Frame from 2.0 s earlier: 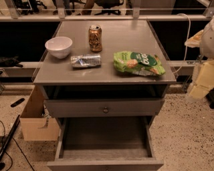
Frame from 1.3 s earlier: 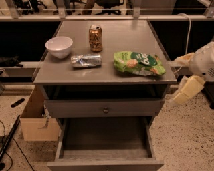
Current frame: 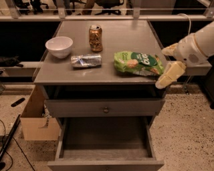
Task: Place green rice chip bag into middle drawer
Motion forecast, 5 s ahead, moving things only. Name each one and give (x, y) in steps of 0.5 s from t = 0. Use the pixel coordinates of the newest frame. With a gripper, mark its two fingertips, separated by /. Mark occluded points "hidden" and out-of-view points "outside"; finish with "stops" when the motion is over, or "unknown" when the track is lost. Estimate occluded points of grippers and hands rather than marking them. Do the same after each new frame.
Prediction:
green rice chip bag: (138, 64) (138, 64) (138, 64) (138, 64) (138, 63) (138, 63) (139, 62) (139, 61) (148, 53) (159, 43) (164, 38)
robot gripper: (158, 86)/(162, 51) (151, 74)/(154, 42) (141, 74)/(144, 45) (140, 73)/(142, 48) (139, 71)/(141, 51) (139, 68)/(140, 54) (140, 67)/(141, 54) (140, 65)/(141, 53) (150, 56)/(151, 45) (161, 46)/(163, 36) (167, 42)/(169, 31)

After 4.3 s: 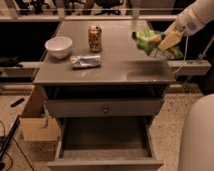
green rice chip bag: (157, 44) (162, 40) (171, 48) (183, 62) (194, 77) (196, 91) (181, 89) (149, 95) (137, 100) (133, 106) (128, 117)
robot gripper: (159, 48)/(161, 37) (165, 43)/(167, 33) (175, 52)/(176, 39) (187, 67)/(187, 50) (199, 82)/(198, 62) (201, 96)/(198, 75) (185, 94)/(183, 74) (153, 100)/(154, 83) (140, 105)/(143, 89) (136, 111)/(139, 95) (132, 123)/(134, 106)

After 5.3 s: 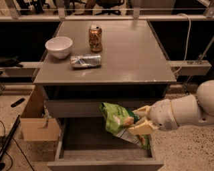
green rice chip bag: (125, 125) (124, 127) (118, 131) (119, 133) (121, 135) (123, 137) (120, 140) (115, 144) (113, 144) (117, 141) (118, 140)
robot gripper: (129, 131)/(130, 114) (127, 132)/(129, 116) (121, 136)/(123, 120) (122, 138)/(124, 123) (123, 140)/(125, 127) (124, 141)/(126, 129) (121, 143)/(123, 132) (116, 147)/(119, 136) (113, 146)/(116, 137) (118, 142)/(120, 134) (119, 141)/(122, 133)

